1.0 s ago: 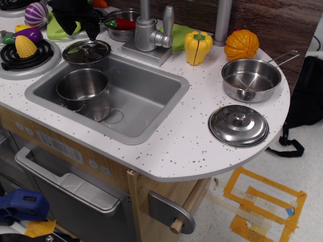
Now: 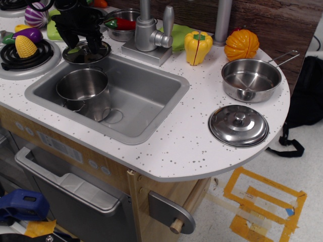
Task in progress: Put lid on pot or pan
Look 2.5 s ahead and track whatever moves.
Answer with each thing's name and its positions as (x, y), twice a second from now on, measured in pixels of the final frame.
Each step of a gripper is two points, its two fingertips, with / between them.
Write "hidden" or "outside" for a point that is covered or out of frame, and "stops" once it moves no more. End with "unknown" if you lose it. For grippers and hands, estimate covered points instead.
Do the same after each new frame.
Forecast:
small steel lid: (87, 52) (86, 51) (86, 51) (86, 51) (87, 49) (86, 59)
black robot gripper: (73, 48)/(94, 54) (75, 50)/(91, 54) (77, 51)/(88, 54) (78, 52)/(86, 53) (80, 50)/(88, 52) (78, 60)/(87, 62)

